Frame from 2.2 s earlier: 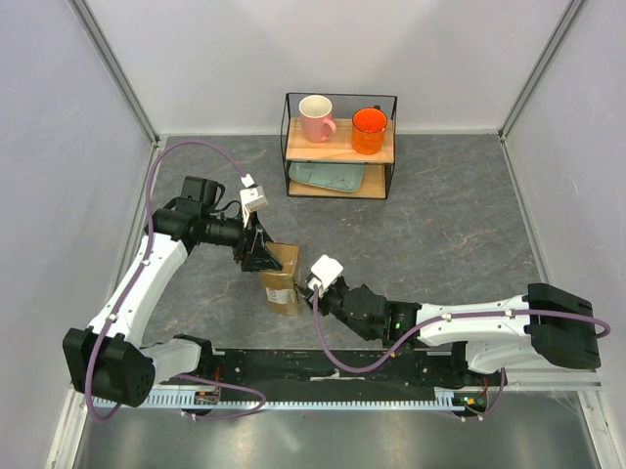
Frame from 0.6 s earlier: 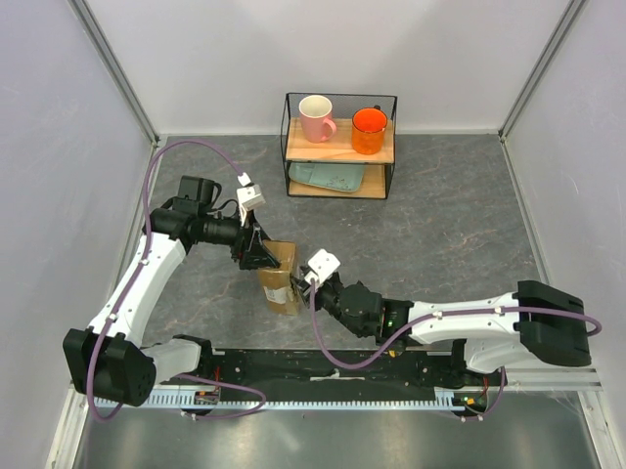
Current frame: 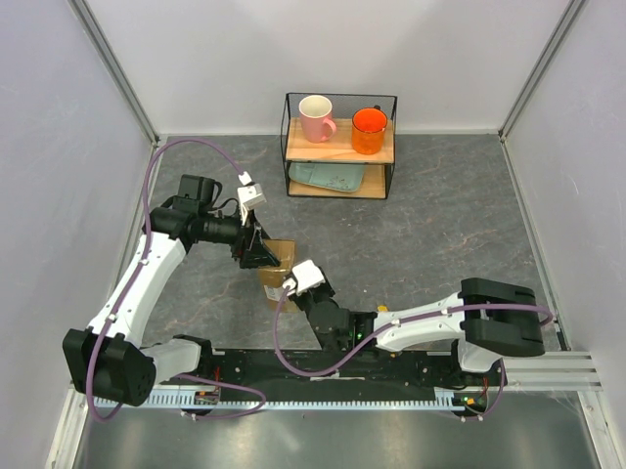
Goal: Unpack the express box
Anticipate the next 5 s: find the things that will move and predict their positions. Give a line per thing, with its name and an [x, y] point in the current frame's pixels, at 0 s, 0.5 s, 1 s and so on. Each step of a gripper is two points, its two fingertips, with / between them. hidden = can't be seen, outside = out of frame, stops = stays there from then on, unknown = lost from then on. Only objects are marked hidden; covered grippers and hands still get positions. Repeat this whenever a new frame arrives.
brown cardboard box: [279, 277] [288, 279] [294, 278] [292, 278] [289, 275] [287, 275] [285, 285] [284, 293] [284, 298] [286, 302] [291, 300]
robot's left gripper: [274, 245]/[280, 262] [280, 249]/[284, 266] [281, 252]/[284, 266] [276, 251]/[280, 266] [273, 241]/[280, 266] [274, 252]/[279, 283] [282, 267]/[281, 299] [286, 271]/[282, 302] [284, 281]/[282, 304] [282, 287]/[280, 311] [286, 288]/[281, 314]
robot's right gripper: [294, 267]/[307, 261] [308, 268]/[308, 268] [312, 265]/[312, 265] [304, 258]/[304, 258] [311, 261]/[311, 261] [301, 258]/[301, 258] [293, 268]/[293, 268] [294, 273]/[294, 273] [293, 281]/[293, 281] [292, 286]/[292, 286] [300, 287]/[300, 287]

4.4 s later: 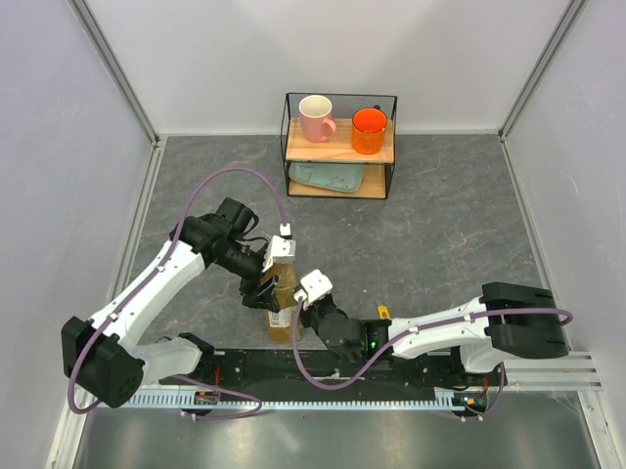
brown cardboard box: [285, 302] [290, 300] [295, 298] [294, 294] [293, 289] [294, 284] [295, 280] [290, 275] [290, 275] [282, 274] [280, 274]
yellow utility knife: [387, 329] hidden hidden hidden [387, 329] [387, 329] [387, 329] [387, 329] [373, 326] [377, 322] [376, 321]
robot's left gripper: [282, 286]/[280, 310] [285, 289]/[280, 315] [288, 284]/[281, 311] [287, 273]/[278, 301] [283, 277]/[278, 304] [285, 270]/[287, 294] [282, 263]/[285, 286] [274, 258]/[279, 281] [274, 257]/[279, 281] [263, 256]/[271, 286] [259, 250]/[268, 280]
robot's right gripper: [292, 285]/[292, 285] [299, 288]/[299, 288] [310, 280]/[310, 280] [311, 268]/[311, 268] [302, 274]/[323, 261] [308, 282]/[340, 268] [346, 289]/[380, 284] [374, 315]/[401, 315] [377, 318]/[379, 318] [374, 305]/[374, 305] [367, 311]/[382, 311]

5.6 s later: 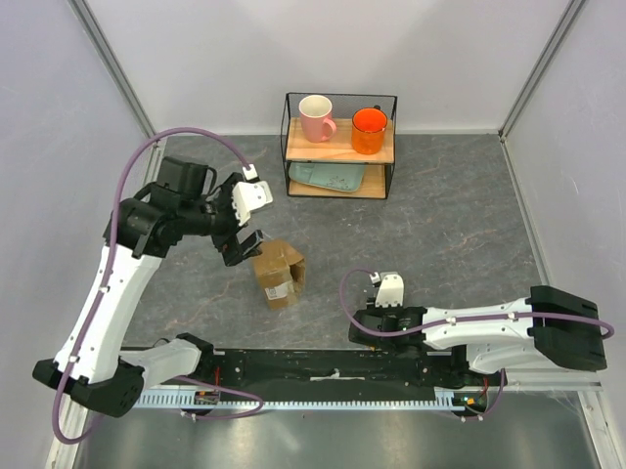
yellow utility knife: [373, 324] [352, 307] [328, 300] [312, 291] [314, 279] [308, 279] [307, 274] [307, 272] [312, 276] [318, 281] [329, 300]
robot's left gripper: [250, 214]/[263, 250] [257, 210]/[266, 252] [292, 228]/[290, 267] [294, 261]/[288, 294] [297, 272]/[291, 298] [295, 284]/[295, 284] [293, 272]/[293, 272] [295, 269]/[295, 269] [293, 275]/[293, 275] [285, 255]/[281, 296] [271, 235]/[278, 272]
robot's right gripper: [373, 323]/[384, 322] [357, 312]/[357, 312] [319, 305]/[319, 305] [318, 295]/[318, 295] [316, 277]/[316, 277] [306, 279]/[306, 279] [338, 275]/[366, 230] [299, 295]/[318, 252] [295, 281]/[301, 263] [313, 287]/[315, 283] [328, 311]/[330, 309]

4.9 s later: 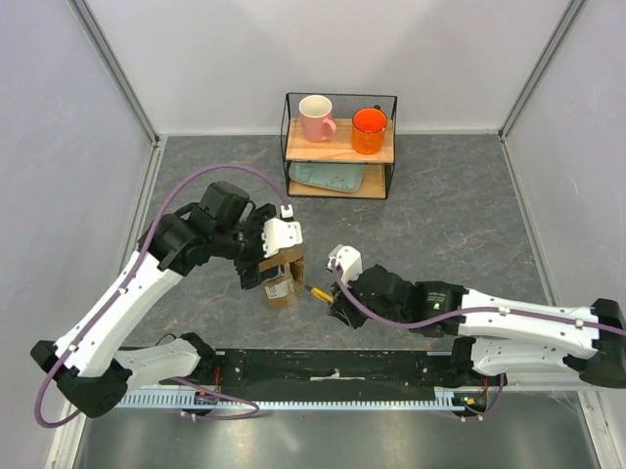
yellow utility knife: [331, 300] [324, 301] [320, 298] [319, 305] stops
robot's left gripper: [271, 239]/[277, 277] [270, 229]/[279, 263] [272, 232]/[280, 260] stops
robot's right gripper: [329, 308]/[331, 306] [322, 310]/[325, 308] [316, 307]/[318, 305] [315, 313]/[317, 311] [317, 316]/[320, 314] [316, 316]/[319, 314] [315, 316]/[318, 314] [311, 313]/[314, 311] [313, 310]/[316, 308] [319, 314]/[322, 312] [318, 312]/[321, 310]

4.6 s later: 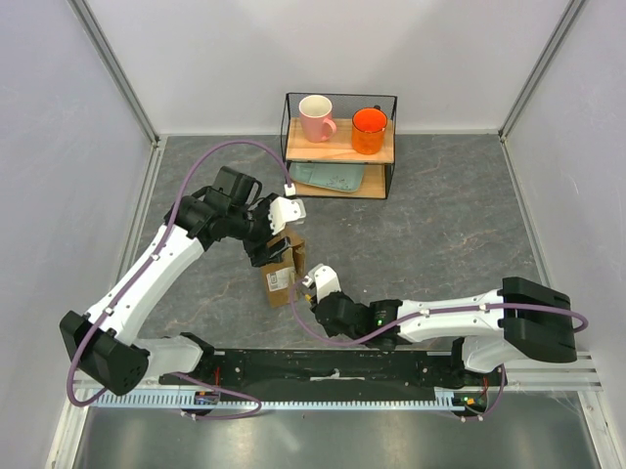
robot's right gripper: [319, 313]/[322, 311] [317, 312]/[320, 310] [314, 312]/[317, 310] [317, 309]/[320, 307] [317, 308]/[319, 306] [314, 310]/[317, 308] [310, 304]/[312, 302] [307, 296]/[310, 294] [304, 302]/[307, 300] [314, 324]/[316, 322] [318, 315]/[321, 313]

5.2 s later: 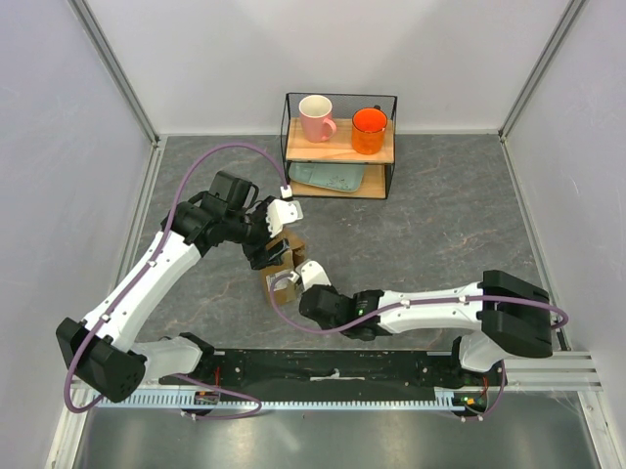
brown cardboard box: [282, 270] [281, 270] [283, 284] [286, 297] [287, 297] [287, 297] [287, 297] [287, 298] [285, 295] [281, 291] [279, 289]
robot's left gripper: [276, 235]/[284, 262] [276, 235]/[283, 262] [282, 259]/[285, 285] [282, 261]/[286, 285] [282, 260]/[287, 284] [281, 259]/[286, 283] [275, 257]/[284, 279] [277, 259]/[284, 281] [280, 258]/[277, 285] [275, 254]/[280, 278] [270, 249]/[281, 271]
robot's right gripper: [318, 310]/[321, 307] [352, 296]/[355, 294] [335, 285]/[366, 272] [314, 304]/[339, 285] [304, 299]/[327, 283] [295, 295]/[307, 288] [290, 298]/[306, 291] [301, 304]/[305, 302] [305, 299]/[310, 296] [297, 301]/[312, 293] [292, 298]/[305, 293]

